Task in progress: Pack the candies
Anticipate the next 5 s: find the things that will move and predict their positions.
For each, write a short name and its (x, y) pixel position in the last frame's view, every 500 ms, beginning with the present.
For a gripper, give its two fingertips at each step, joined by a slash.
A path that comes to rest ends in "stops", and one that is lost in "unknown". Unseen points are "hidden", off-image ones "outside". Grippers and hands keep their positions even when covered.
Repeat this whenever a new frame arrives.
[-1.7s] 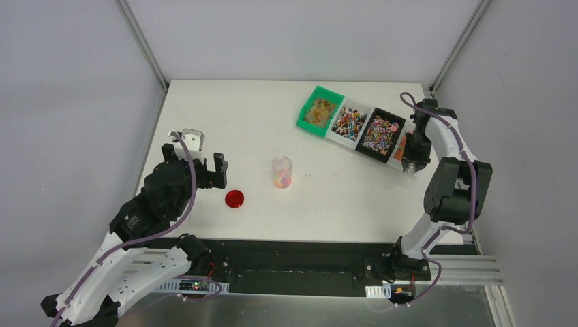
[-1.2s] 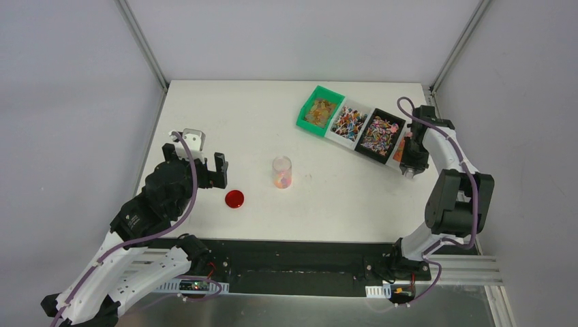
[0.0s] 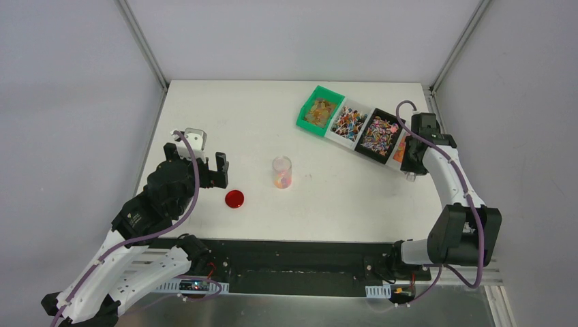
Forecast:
clear plastic scoop: (410, 155) (410, 153) (411, 151) (406, 143) (385, 133) (348, 134) (322, 150) (306, 165) (296, 169) (293, 168) (291, 166)
robot's right gripper: (407, 171)/(413, 172) (407, 169)/(413, 171) (407, 166)/(413, 167) (405, 159)/(411, 160) (386, 150)/(393, 150) (360, 157)/(366, 154) (345, 171)/(349, 166) (340, 181)/(342, 175) (335, 175)/(336, 168) (333, 174)/(335, 167) (333, 170)/(334, 164)

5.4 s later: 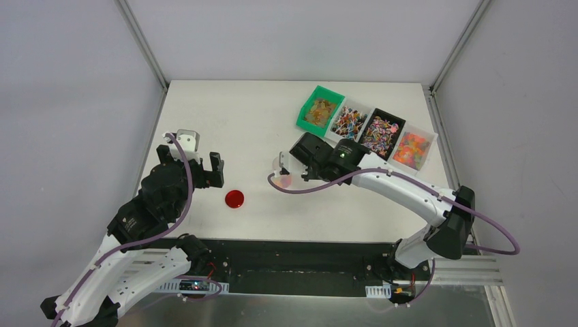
clear plastic scoop: (289, 166) (288, 165) (291, 162) (299, 156) (321, 131) (377, 142) (399, 153) (405, 155) (408, 158) stops
robot's right gripper: (331, 167)/(331, 160) (330, 165)/(330, 159) (331, 165)/(331, 158) (336, 164)/(338, 158) (346, 157)/(351, 152) (380, 154)/(387, 154) (395, 163)/(402, 164) (398, 169)/(405, 170) (403, 172)/(410, 173) stops

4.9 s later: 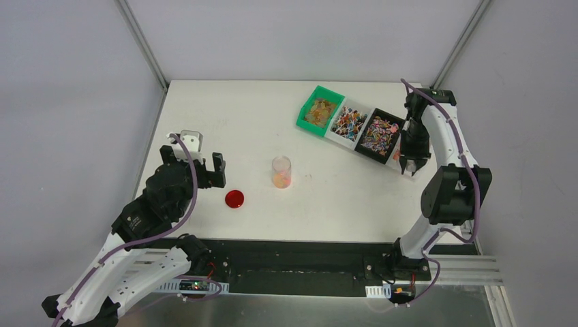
clear plastic scoop: (411, 159) (411, 158) (408, 159) (407, 160) (409, 159) (410, 156) (405, 148) (352, 139) (321, 154) (296, 167) (287, 168)
robot's right gripper: (404, 173)/(411, 174) (404, 169)/(410, 170) (401, 170)/(407, 171) (400, 172)/(406, 173) (403, 172)/(409, 173) (405, 170)/(411, 172) (402, 165)/(409, 166) (369, 163)/(374, 160) (349, 173)/(352, 168) (338, 174)/(339, 168) (331, 168)/(331, 161)

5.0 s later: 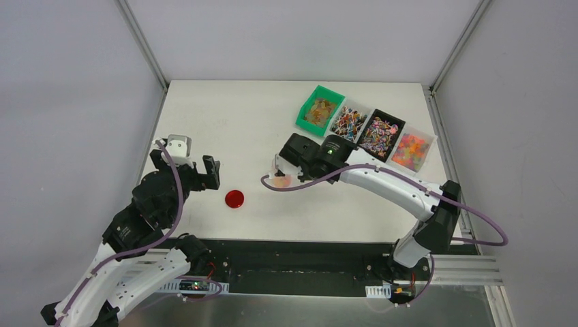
clear plastic scoop: (286, 168) (282, 167) (283, 164) (290, 154) (287, 164) (295, 174) (297, 177) (298, 177) (297, 174) stops
robot's left gripper: (186, 157)/(218, 161) (183, 157)/(215, 161) (183, 157)/(215, 161) (217, 154)/(242, 159) (251, 160)/(269, 164) (261, 165)/(276, 166) (271, 167)/(273, 167) (273, 166)/(273, 166) (266, 166)/(266, 166) (269, 165)/(269, 165) (265, 166)/(271, 162)
robot's right gripper: (331, 167)/(331, 160) (329, 160)/(328, 153) (328, 155)/(327, 148) (325, 165)/(327, 158) (312, 179)/(314, 172) (315, 190)/(317, 182) (318, 193)/(320, 185) (320, 189)/(322, 181) (327, 185)/(330, 175) (322, 187)/(325, 177) (322, 186)/(323, 179)

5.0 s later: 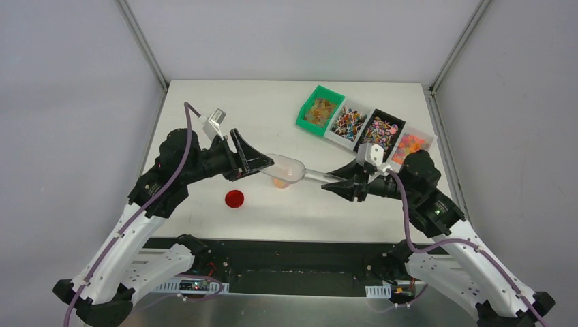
clear plastic scoop: (300, 172) (320, 138) (352, 123) (353, 125) (349, 126) (348, 126) (347, 129) (348, 134) stops
robot's left gripper: (263, 166)/(272, 161) (234, 157)/(257, 157) (215, 163)/(242, 169) (213, 167)/(239, 174) stops
robot's right gripper: (322, 185)/(324, 178) (338, 154)/(343, 150) (361, 135)/(367, 132) (357, 135)/(363, 133) (351, 130)/(357, 129) (349, 130)/(355, 129) (348, 133)/(354, 132) (349, 142)/(354, 141) (348, 144)/(354, 143) (346, 144)/(351, 144) (346, 148)/(351, 147)

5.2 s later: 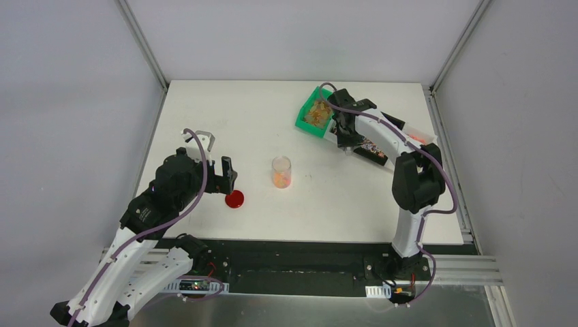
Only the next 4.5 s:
clear plastic scoop: (348, 136) (348, 137) (348, 138) (349, 139) (352, 134) (348, 127) (324, 134) (307, 153) (298, 162) (296, 164)
robot's right gripper: (345, 148)/(351, 148) (345, 150)/(351, 150) (346, 152)/(352, 152) (347, 153)/(353, 153) (350, 149)/(356, 149) (349, 146)/(355, 145) (340, 160)/(344, 156) (327, 174)/(329, 168) (334, 176)/(336, 170) (335, 171)/(336, 164)

